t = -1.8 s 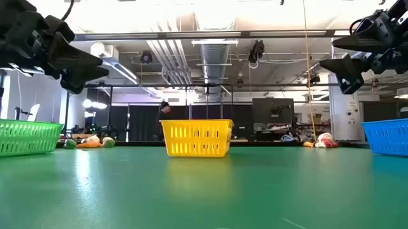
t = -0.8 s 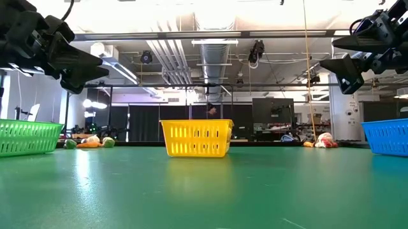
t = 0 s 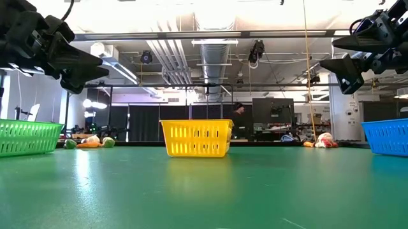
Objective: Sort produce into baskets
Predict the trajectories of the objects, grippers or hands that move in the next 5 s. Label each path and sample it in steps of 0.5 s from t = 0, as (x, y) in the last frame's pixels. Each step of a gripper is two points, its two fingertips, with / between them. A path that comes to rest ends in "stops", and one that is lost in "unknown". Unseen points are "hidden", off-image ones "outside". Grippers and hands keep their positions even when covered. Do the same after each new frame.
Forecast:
robot's right gripper: (333, 63)/(322, 79) (319, 43)/(315, 66) (305, 28)/(303, 49) outside/(323, 13) outside outside outside outside outside outside (404, 139)/(407, 137)

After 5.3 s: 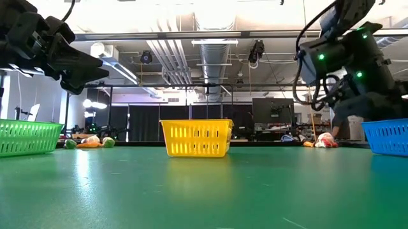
red and white toy meat: (323, 143) (323, 143) (323, 143) (323, 143) (323, 143) (323, 143) (322, 143) (311, 127) (355, 101) hidden hidden
robot's right gripper: (406, 154)/outside (398, 152)/(406, 147) (341, 118)/(355, 116) (312, 108)/(326, 107) (313, 133)/(325, 133) (322, 151)/(335, 149) (320, 153)/(327, 152) (295, 138)/(297, 138) (364, 91)/(367, 91) (397, 136)/(400, 135) (372, 139)/(391, 136)

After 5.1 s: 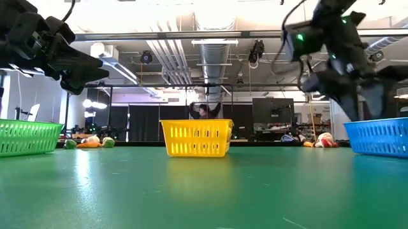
red and white toy meat: (324, 142) (324, 142) (324, 142) (322, 142) (319, 140) (314, 110) (375, 113) hidden hidden hidden hidden
robot's right gripper: (358, 131)/(378, 129) (311, 117)/(331, 117) (307, 141)/(323, 142) (317, 147)/(332, 146) (320, 150)/(324, 150) (311, 116)/(313, 116) (392, 117)/(395, 117) (391, 137)/(396, 136) (391, 148)/(402, 145) (362, 124)/(372, 121) (332, 113)/(338, 112)

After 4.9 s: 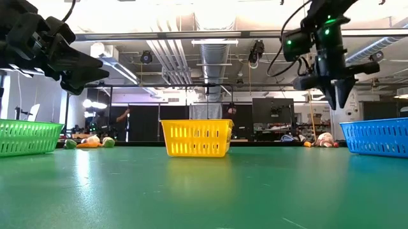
small pale toy food: (325, 144) (325, 144) (325, 144) (324, 144) (323, 144) (322, 144) (320, 140) (337, 120) (376, 90) (391, 114) hidden
robot's right gripper: (335, 115)/(341, 113) (318, 121)/(325, 120) (317, 144)/(331, 143) (316, 148)/(329, 148) (316, 145)/(329, 146) (318, 147)/(327, 147) (321, 145)/(323, 145) (311, 120)/(313, 120) (376, 97)/(379, 97) (402, 137)/outside (354, 126)/(369, 126)

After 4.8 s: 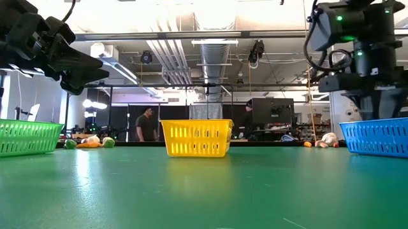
pinkish brown toy food: (321, 144) (321, 144) (321, 144) (320, 142) (315, 134) (305, 106) (363, 95) hidden hidden hidden hidden
robot's right gripper: (374, 137)/(388, 136) (324, 98)/(338, 99) (317, 116)/(334, 116) (309, 147)/(329, 148) (319, 150)/(327, 150) (299, 114)/(301, 114) (370, 96)/(373, 97) (399, 142)/(402, 142) (377, 129)/(399, 130) (353, 58)/(362, 66) outside

